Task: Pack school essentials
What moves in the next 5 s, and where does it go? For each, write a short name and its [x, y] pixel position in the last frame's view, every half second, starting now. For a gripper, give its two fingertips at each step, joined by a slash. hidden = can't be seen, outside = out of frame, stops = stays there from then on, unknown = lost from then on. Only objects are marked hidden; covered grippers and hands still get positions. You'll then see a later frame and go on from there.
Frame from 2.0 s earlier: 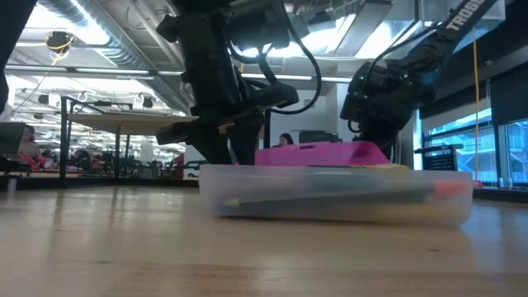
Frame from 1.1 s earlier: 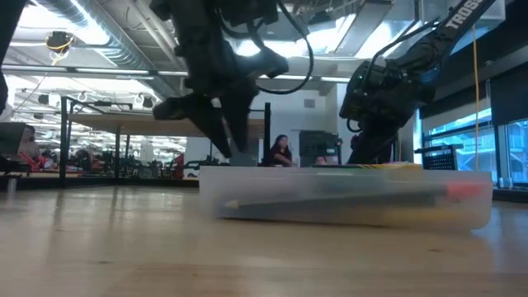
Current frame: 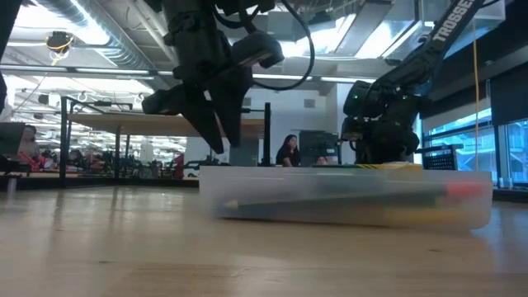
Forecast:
translucent pencil case with pink lid: [347, 196] [347, 196] [349, 196] [336, 198] [323, 200] [309, 202] [303, 203] [297, 203] [290, 204] [290, 196] [283, 189]
robot's left gripper: [221, 151]/[233, 146] [226, 161]/[239, 157] [225, 178]/[238, 174] [225, 182]/[238, 179] [224, 188]/[237, 185] [225, 187]/[239, 184] [225, 187]/[239, 184] [225, 187]/[239, 184] [223, 188]/[236, 185] [222, 188]/[235, 185] [219, 188]/[232, 186]
robot's right gripper: [363, 192]/[357, 196] [362, 191]/[357, 196] [362, 191]/[357, 195] [365, 180]/[357, 189] [367, 165]/[357, 179] [369, 157]/[357, 174] [365, 190]/[358, 196] [372, 194]/[359, 200] [366, 179]/[352, 189] [358, 150]/[343, 164] [366, 138]/[345, 155]

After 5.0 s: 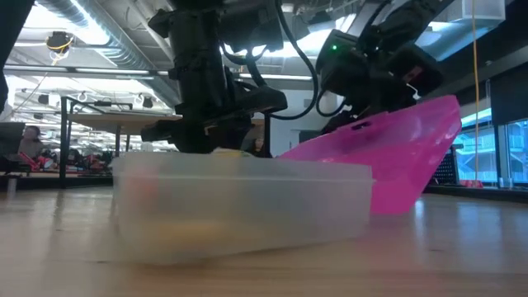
translucent pencil case with pink lid: [283, 189] [270, 169] [279, 157] [277, 156] [267, 158] [246, 177] stops
robot's left gripper: [219, 188]/[232, 186] [217, 188]/[230, 186] [219, 173]/[231, 171] [190, 132]/[198, 127] [185, 65]/[192, 57] [169, 56]/[175, 50] [158, 66]/[161, 59] [165, 79]/[164, 70] [151, 97]/[145, 85] [151, 121]/[144, 113] [143, 139]/[136, 134]
robot's right gripper: [366, 138]/[345, 155] [345, 93]/[323, 117] [325, 79]/[302, 101] [320, 75]/[298, 98] [293, 63]/[273, 83] [254, 77]/[235, 94] [251, 28]/[241, 52] outside/[264, 8] outside/[305, 20] outside/[304, 25] [311, 3]/[302, 29]

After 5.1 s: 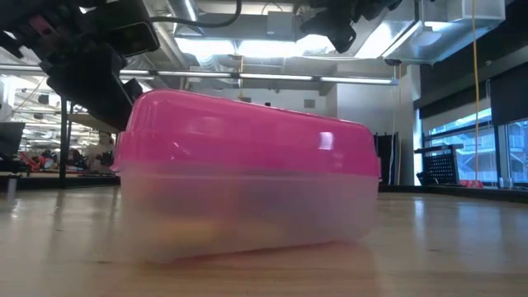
translucent pencil case with pink lid: [245, 177] [278, 177] [264, 176] [253, 178] [288, 178] [297, 179] stops
robot's left gripper: [147, 141]/[140, 136] [172, 147]/[165, 142] [184, 150]/[181, 146] [184, 150]/[181, 146] [182, 146]/[179, 141] [183, 72]/[181, 63] [159, 24]/[159, 23] [139, 9]/[139, 9] [127, 32]/[127, 32] [131, 40]/[131, 40] [139, 44]/[139, 44]
robot's right gripper: [310, 3]/[302, 29] outside/[303, 27] [298, 42]/[279, 66] [285, 112]/[259, 129] [282, 123]/[261, 140] [295, 8]/[290, 29] [350, 4]/[350, 5] outside [410, 8]/[410, 9] [430, 14]/[430, 15] [421, 38]/[421, 38]

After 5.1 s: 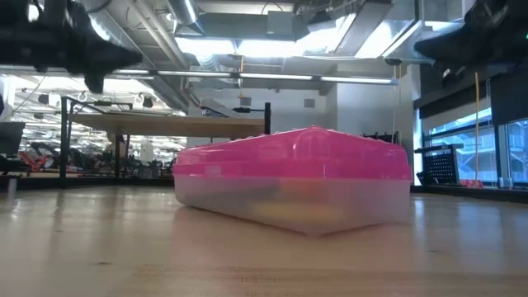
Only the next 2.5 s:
robot's left gripper: [142, 57]/[142, 57] [145, 76]/[145, 76] stops
robot's right gripper: [415, 46]/[415, 46] [405, 86]/[405, 86] stops

